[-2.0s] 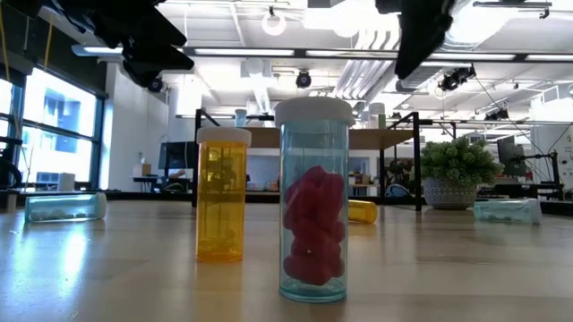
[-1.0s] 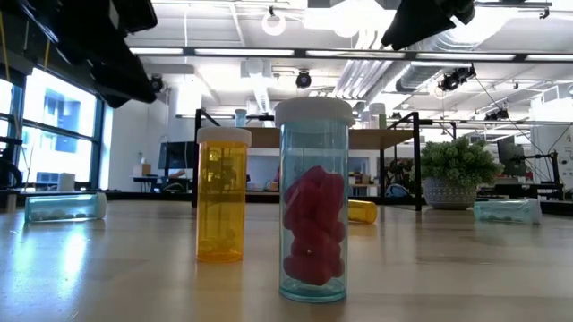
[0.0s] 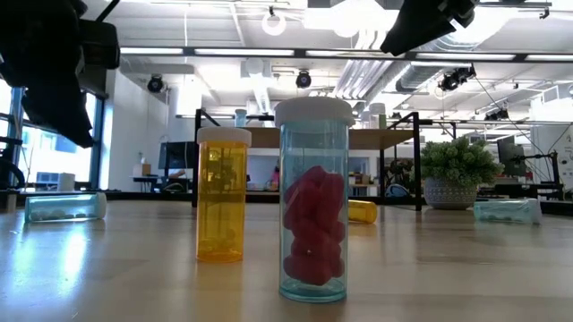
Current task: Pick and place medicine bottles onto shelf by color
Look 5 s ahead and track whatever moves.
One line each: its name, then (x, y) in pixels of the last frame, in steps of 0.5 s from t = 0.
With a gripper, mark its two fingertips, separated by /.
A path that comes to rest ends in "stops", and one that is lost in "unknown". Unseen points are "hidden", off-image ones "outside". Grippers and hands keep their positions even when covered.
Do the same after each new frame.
blue pill bottle with white cap: (65, 207) (65, 207) (65, 207) (68, 207) (111, 182) (186, 122) hidden hidden hidden hidden hidden
robot's left gripper: (89, 146)/(87, 131) (84, 181)/(84, 174) (68, 207)/(68, 205) (66, 219)/(66, 220) (98, 209)/(97, 207) (194, 144)/(191, 136) (258, 58)/(256, 47) outside outside outside outside
robot's right gripper: (383, 50)/(392, 53) (383, 50)/(392, 53) (383, 50)/(392, 53) (383, 50)/(392, 53) (379, 46)/(388, 50) (370, 36)/(378, 42) (354, 23)/(360, 32) outside outside outside outside

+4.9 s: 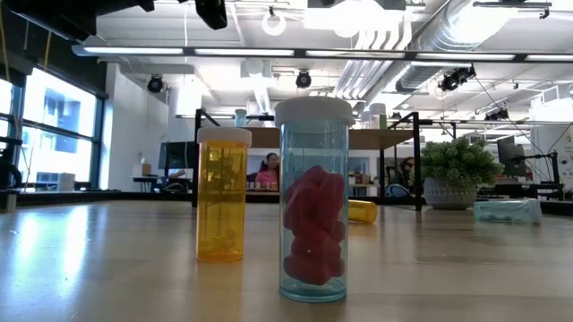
blue pill bottle with white cap: hidden hidden hidden hidden hidden hidden (250, 13) (253, 29) (250, 34) (248, 39) (249, 41)
robot's left gripper: outside outside outside outside outside (257, 4)/outside (228, 9)/outside (230, 16)/outside (256, 48)/(253, 25) (259, 47)/(257, 26) (259, 42)/(257, 31)
robot's right gripper: outside outside outside outside outside outside/(244, 7) (242, 31)/(248, 39) (235, 58)/(240, 66) (232, 64)/(238, 72) stops

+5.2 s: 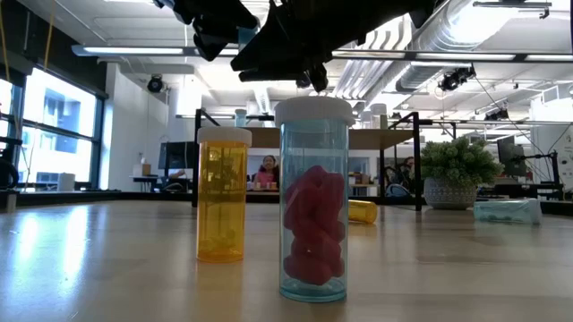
blue pill bottle with white cap: (249, 41) (255, 46) (248, 53) (235, 70) (231, 94) (238, 113) stops
robot's left gripper: (259, 42)/(257, 31) (258, 47)/(258, 38) (252, 52)/(253, 45) (237, 69)/(241, 66) (231, 91)/(237, 88) (237, 113)/(242, 112) (237, 115)/(243, 114) (235, 117)/(241, 116) (233, 117)/(244, 114) (231, 102)/(243, 98) (208, 86)/(218, 81)
robot's right gripper: (234, 66)/(239, 74) (247, 54)/(258, 69) (277, 27)/(285, 44) outside/(300, 13) outside/(300, 13) outside/(300, 13) outside/(301, 15) outside/(301, 16) outside/(301, 16) (298, 0)/(303, 19) (306, 13)/(310, 30)

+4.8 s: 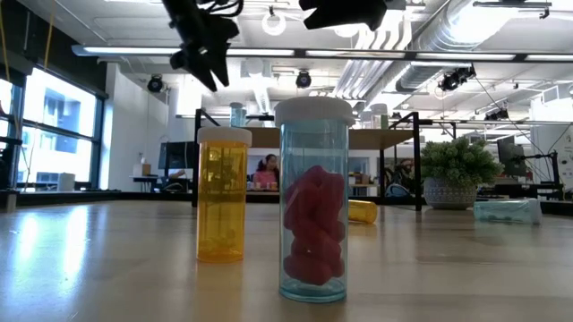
robot's left gripper: (216, 91)/(227, 87) (200, 81)/(207, 73) (198, 75)/(197, 57) (182, 61)/(171, 33) (183, 55)/(171, 25) (185, 57)/(175, 30) stops
robot's right gripper: (302, 6)/(306, 24) (320, 3)/(322, 22) (382, 15)/(382, 33) (552, 29)/(524, 56) outside outside outside outside outside outside outside

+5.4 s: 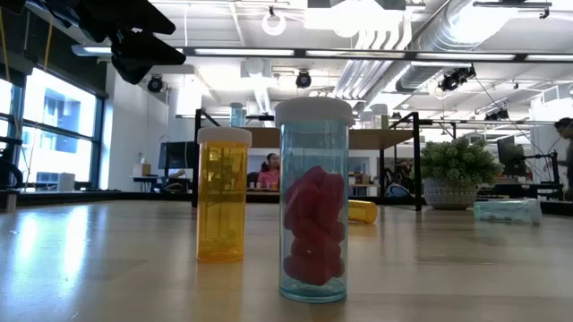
blue pill bottle with white cap: hidden hidden hidden (531, 141) (379, 101) (307, 67) (295, 34) (281, 59) hidden hidden hidden
robot's left gripper: (184, 59)/(174, 33) (184, 59)/(174, 32) (186, 65)/(178, 39) (186, 80)/(178, 59) stops
robot's right gripper: outside outside outside (571, 132)/(559, 135) (360, 86)/(362, 93) (296, 54)/(302, 59) (297, 24)/(304, 31) (274, 43)/(281, 49) (275, 80)/(281, 83) (277, 106)/(282, 109) (278, 108)/(284, 110)

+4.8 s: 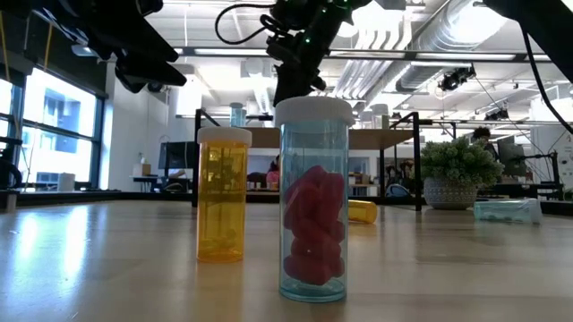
robot's left gripper: (185, 82)/(177, 61) (182, 87)/(174, 67) (180, 90)/(172, 70) (180, 89)/(172, 70) (179, 90)/(171, 71) (176, 94)/(167, 76) (168, 105)/(159, 89) stops
robot's right gripper: (278, 108)/(283, 110) (276, 107)/(281, 110) (277, 108)/(284, 111) (277, 102)/(285, 105) (288, 68)/(295, 74) (319, 52)/(320, 60) (347, 94)/(345, 100) (366, 150)/(362, 154) (394, 150)/(390, 156) (343, 156)/(345, 163) (329, 182)/(336, 188)

